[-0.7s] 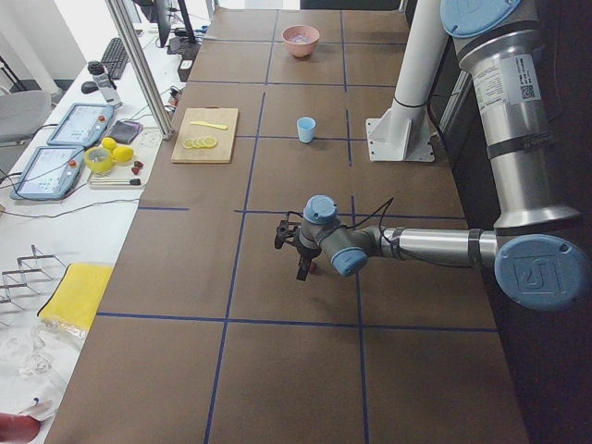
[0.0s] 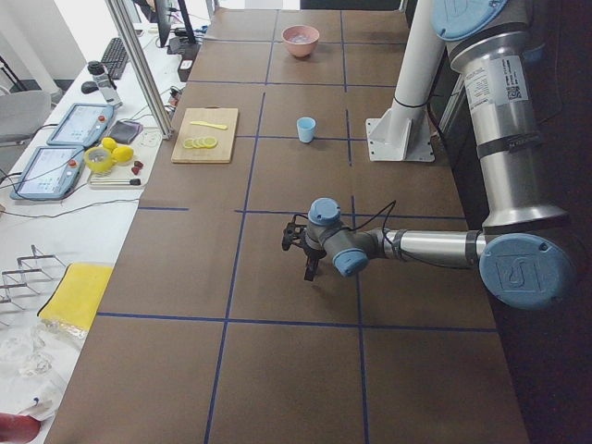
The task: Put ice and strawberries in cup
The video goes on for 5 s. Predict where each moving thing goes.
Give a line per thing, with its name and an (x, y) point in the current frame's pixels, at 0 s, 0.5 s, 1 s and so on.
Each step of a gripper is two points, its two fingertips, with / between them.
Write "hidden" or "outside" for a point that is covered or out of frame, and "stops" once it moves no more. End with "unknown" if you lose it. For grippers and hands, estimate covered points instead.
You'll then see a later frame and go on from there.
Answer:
robot's left gripper: (309, 278)/(315, 256) (310, 275)/(315, 259) (309, 265)/(312, 257) (305, 247)/(308, 239) (303, 209)/(305, 201) (293, 160)/(294, 154) (298, 128)/(299, 122) (304, 110)/(303, 105) (312, 112)/(312, 108) (310, 119)/(310, 114) (310, 119)/(309, 114)

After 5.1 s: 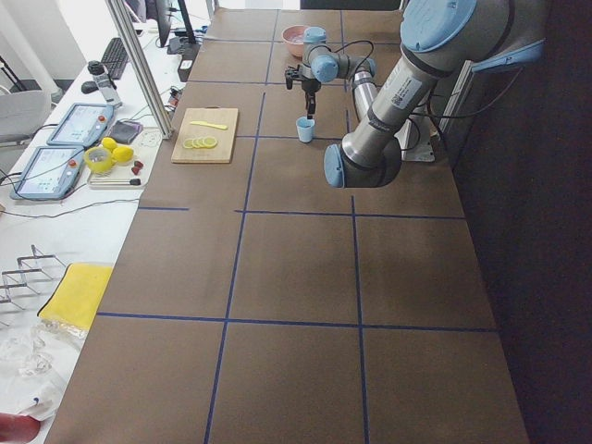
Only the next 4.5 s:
robot's left gripper: (310, 120)/(309, 112) (309, 122)/(308, 109) (295, 143)/(299, 129) (268, 184)/(278, 168) (254, 244)/(268, 221) (268, 309)/(276, 277) (274, 335)/(278, 299) (275, 339)/(278, 302) stops

